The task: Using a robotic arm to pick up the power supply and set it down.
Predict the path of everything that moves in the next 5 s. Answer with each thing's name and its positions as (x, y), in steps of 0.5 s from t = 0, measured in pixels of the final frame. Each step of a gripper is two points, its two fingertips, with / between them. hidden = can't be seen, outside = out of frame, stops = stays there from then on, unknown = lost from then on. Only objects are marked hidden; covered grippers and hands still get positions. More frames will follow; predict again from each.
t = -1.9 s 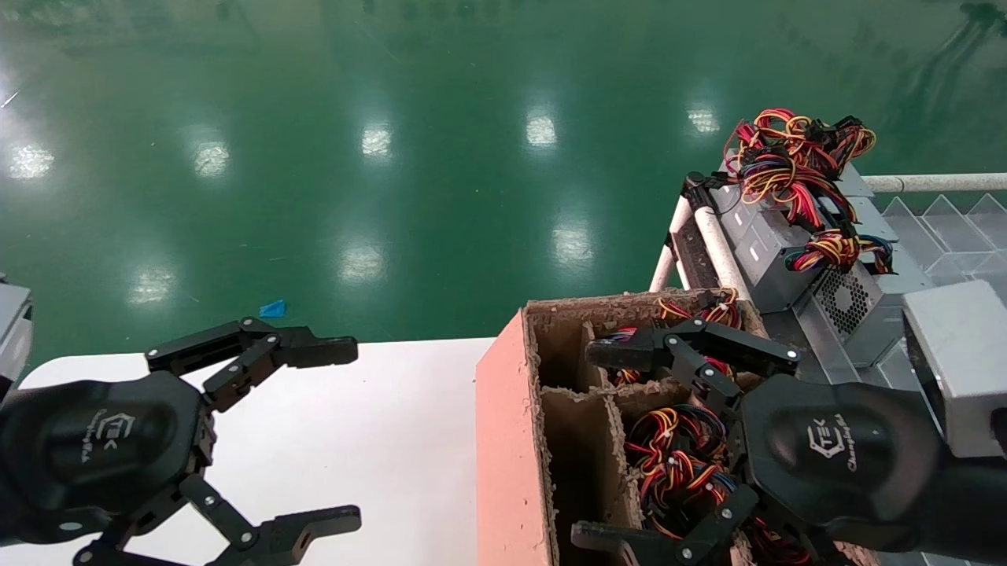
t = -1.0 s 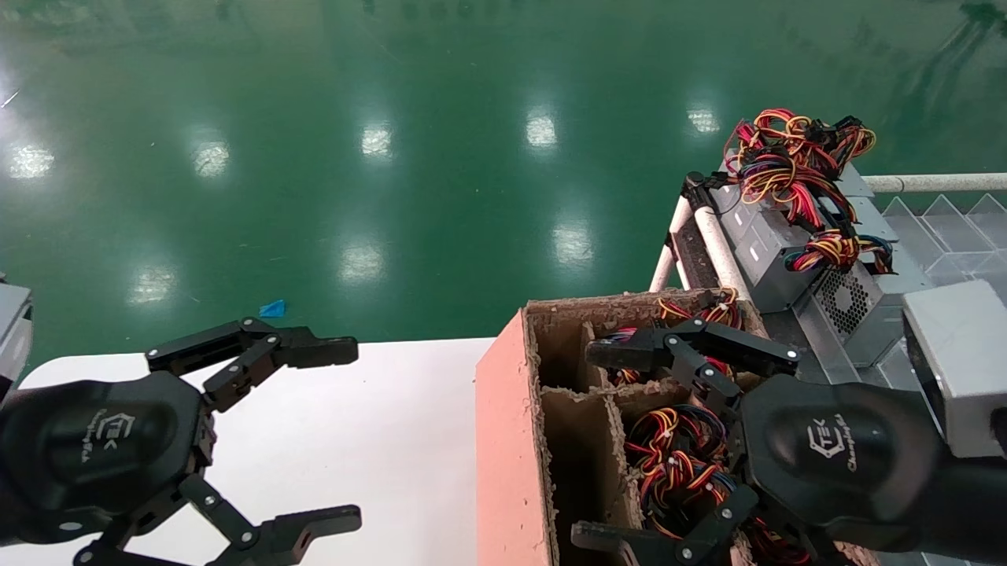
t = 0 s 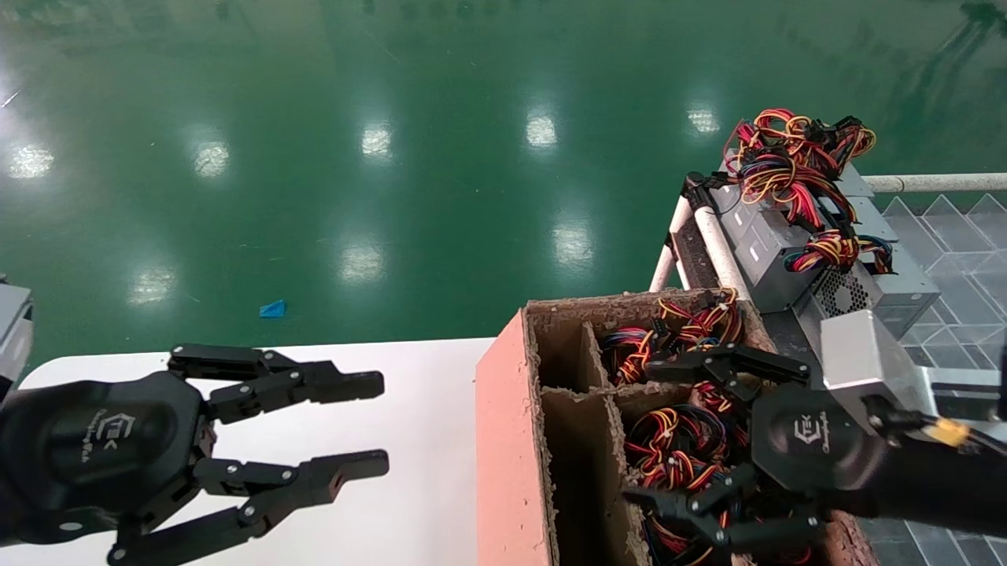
grey power supply with coloured cables: (725, 401) (725, 401) (725, 401) (725, 401) (725, 401) (725, 401) (724, 403) (723, 405) (751, 376) (815, 292) (880, 272)
left gripper: (382, 384)/(387, 462) (385, 403)/(387, 440) (387, 415)/(387, 426) stops
right gripper: (647, 371)/(625, 494) (691, 349)/(661, 442) (725, 335)/(690, 405) (745, 331)/(706, 391) (744, 345)/(687, 406) (731, 358)/(680, 410) (726, 367)/(689, 405) (722, 375)/(702, 397) (777, 303)/(765, 323) (897, 163)/(887, 182) outside

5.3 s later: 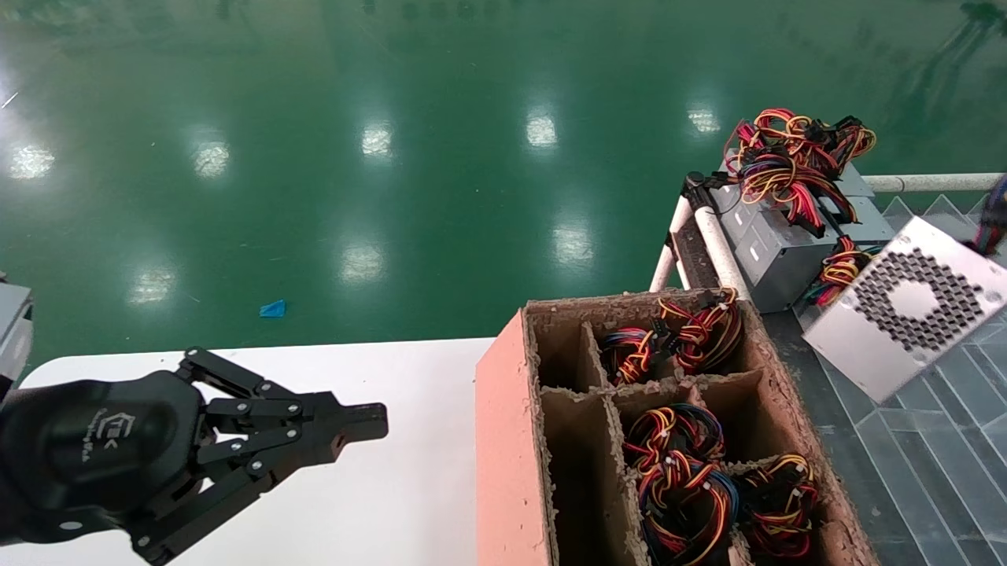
grey power supply with coloured cables: (911, 305) (920, 324) (884, 336) (847, 317) (824, 297) (812, 281) (812, 290) (807, 300) stops
right gripper: outside outside outside (913, 225)/(902, 244) (864, 181)/(853, 196) (832, 175)/(822, 187) (828, 186)/(818, 198) (836, 155)/(806, 192) (819, 148)/(778, 213) (794, 148)/(747, 242) (733, 199)/(692, 323)

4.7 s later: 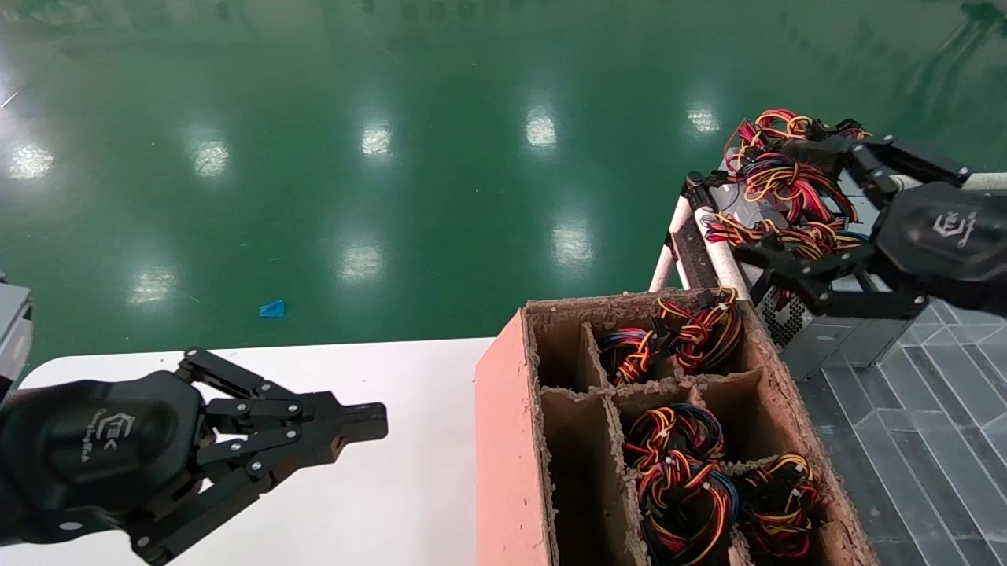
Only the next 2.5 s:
left gripper: (387, 415)/(387, 426) (379, 390)/(381, 458) (371, 365)/(376, 490) (360, 353)/(364, 510) (356, 349)/(359, 517) (356, 349)/(359, 517)
right gripper: (784, 148)/(735, 253) (699, 234)/(664, 369) (615, 319)/(593, 485) (585, 353)/(570, 535) stops

